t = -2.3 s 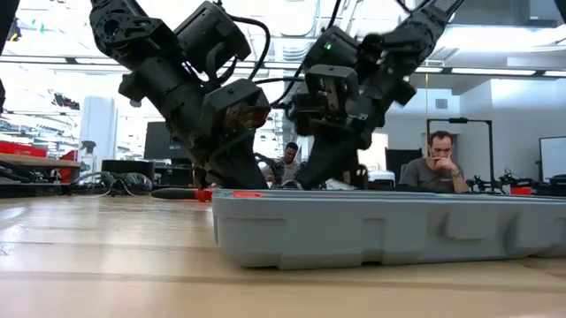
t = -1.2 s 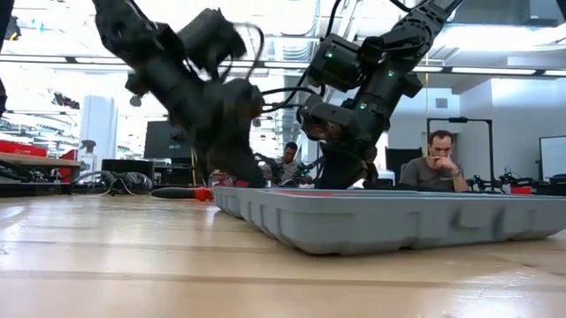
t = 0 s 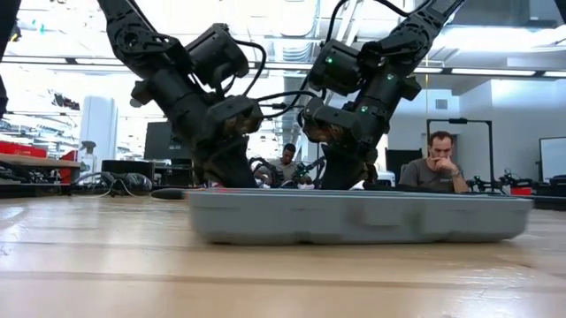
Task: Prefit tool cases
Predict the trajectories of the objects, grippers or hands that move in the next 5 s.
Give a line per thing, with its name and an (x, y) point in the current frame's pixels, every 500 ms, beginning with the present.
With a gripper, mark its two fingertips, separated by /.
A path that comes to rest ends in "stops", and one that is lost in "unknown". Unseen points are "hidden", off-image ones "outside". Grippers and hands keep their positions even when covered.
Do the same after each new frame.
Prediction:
gray plastic tool case: (359, 216) (340, 215) (334, 214) (358, 216) (361, 217) (327, 217) (336, 219) (336, 219) (341, 218) (364, 219) (364, 219)
left gripper: (256, 198)/(247, 196) (260, 198)/(250, 196) (255, 192)/(246, 190) (253, 195)/(244, 194) (264, 198)/(254, 197) (256, 194)/(247, 193) (262, 195)/(252, 194) (276, 186)/(265, 184) (266, 195)/(256, 194) (272, 199)/(261, 198) (270, 198)/(260, 196)

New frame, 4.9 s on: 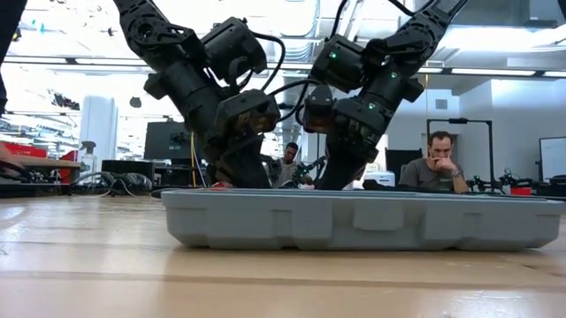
gray plastic tool case: (363, 219) (368, 219) (375, 220) (395, 222) (402, 223) (394, 220) (386, 217) stops
red-handled tool: hidden hidden hidden hidden (330, 195) (256, 191) (246, 190) stops
left gripper: (269, 198)/(259, 196) (273, 199)/(263, 197) (279, 200)/(268, 198) (289, 201)/(277, 199) (299, 201)/(286, 199) (302, 201)/(290, 199) (275, 183)/(264, 180) (267, 116)/(260, 124) (266, 112)/(256, 129) stops
right gripper: (324, 194)/(316, 191) (325, 193)/(317, 189) (327, 192)/(320, 188) (336, 196)/(328, 192) (334, 191)/(324, 185) (322, 178)/(312, 170) (340, 130)/(333, 125) (357, 189)/(338, 190) (345, 181)/(322, 185) (326, 179)/(321, 178) (334, 192)/(325, 188)

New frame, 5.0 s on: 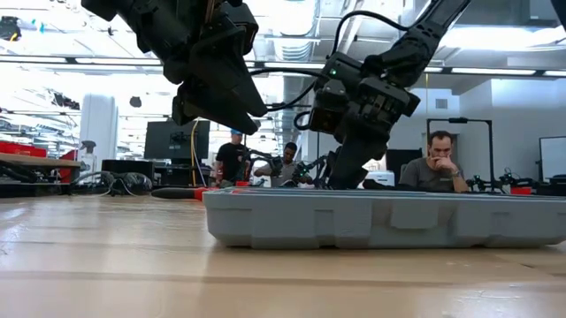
gray plastic tool case: (388, 218) (388, 220) (388, 221) (385, 222) (376, 228) (371, 231) stops
small red tool holder: hidden hidden hidden hidden (348, 185) (322, 134) (312, 120) (326, 153) (340, 186) hidden hidden
left gripper: (264, 112)/(253, 132) (263, 113)/(252, 132) (262, 113)/(252, 133) (259, 115)/(249, 134) (257, 117)/(247, 136) (242, 109)/(232, 128) (229, 104)/(219, 123) (223, 106)/(213, 124) (217, 108)/(206, 125) stops
right gripper: (334, 192)/(325, 188) (332, 192)/(323, 188) (329, 192)/(320, 188) (336, 191)/(328, 186) (346, 186)/(336, 181) (328, 129)/(318, 124) (320, 114)/(312, 110) (331, 148)/(324, 145) (342, 183)/(337, 180) (351, 180)/(342, 171) (359, 178)/(348, 162)

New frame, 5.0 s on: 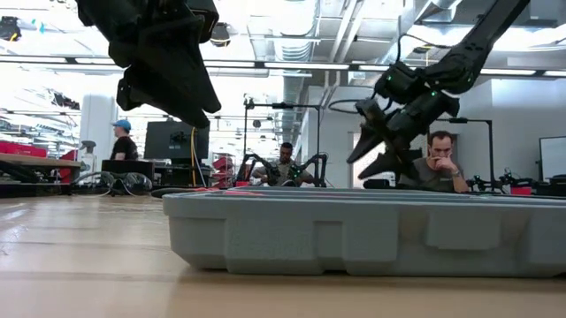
gray plastic tool case: (371, 231) (371, 231) (371, 231) (278, 220) (250, 216) (250, 216) (240, 216) (230, 217) (228, 217) (229, 216) (238, 195)
red-handled tool: (233, 193) (233, 193) (233, 193) hidden hidden hidden hidden (184, 186) hidden hidden hidden
left gripper: (217, 108)/(206, 125) (253, 110)/(242, 125) (256, 126)/(249, 132) (241, 167)/(233, 169) (221, 134)/(214, 136) (201, 116)/(202, 121) (184, 142)/(196, 149) (167, 168)/(189, 178) (165, 184)/(187, 189) (169, 193)/(186, 193) (170, 169)/(184, 166)
right gripper: (359, 178)/(348, 162) (377, 107)/(371, 87) (454, 169)/(447, 163) (387, 184)/(381, 179) (372, 180)/(365, 172) (374, 177)/(365, 169) (364, 185)/(356, 177) (354, 192)/(346, 185) (352, 194)/(343, 187) (352, 193)/(343, 185) (352, 173)/(343, 165)

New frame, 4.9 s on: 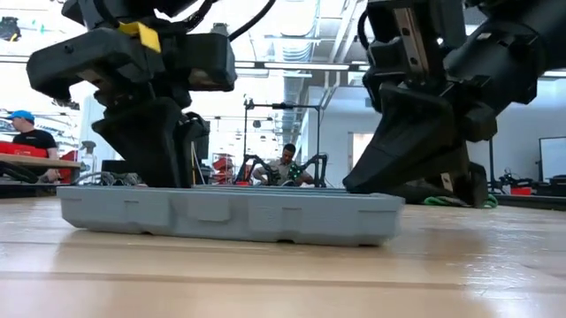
gray plastic tool case: (231, 215) (251, 196) (255, 209) (256, 209) (259, 209) (246, 209) (229, 210) (226, 211) (231, 211) (246, 211) (253, 163)
left gripper: (172, 200)/(186, 196) (198, 122)/(200, 123) (193, 164)/(197, 163) (180, 197)/(191, 194) (185, 195)/(197, 192) (196, 186)/(208, 184) (180, 189)/(199, 187) (167, 198)/(190, 195) (172, 203)/(194, 200) (187, 200)/(201, 196) (170, 134)/(184, 133)
right gripper: (353, 192)/(344, 183) (347, 148)/(338, 138) (358, 159)/(348, 148) (363, 173)/(354, 163) (358, 179)/(350, 170) (349, 188)/(341, 182) (340, 193)/(332, 187) (338, 193)/(330, 187) (341, 193)/(333, 187) (336, 193)/(328, 186) (347, 140)/(341, 132)

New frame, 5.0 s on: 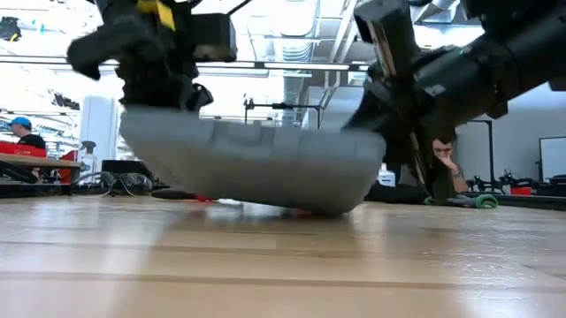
gray plastic tool case: (253, 163) (245, 188) (240, 207) (248, 207) (248, 207) (255, 209) (267, 210) (287, 209) (272, 183) (286, 197) (288, 200)
left gripper: (170, 134)/(184, 133) (172, 168)/(184, 165) (176, 194)/(187, 191) (189, 194)/(204, 190) (198, 196)/(216, 193) (200, 201)/(218, 197) (205, 205)/(222, 201) (220, 203)/(233, 199) (195, 174)/(209, 170) (220, 182)/(229, 179) (218, 187)/(226, 184)
right gripper: (347, 140)/(341, 132) (343, 152)/(335, 138) (338, 163)/(329, 145) (333, 172)/(325, 160) (337, 185)/(329, 171) (333, 180)/(325, 167) (330, 176)/(322, 163) (329, 174)/(321, 160) (330, 156)/(321, 141) (344, 184)/(335, 170) (340, 179)/(331, 165)

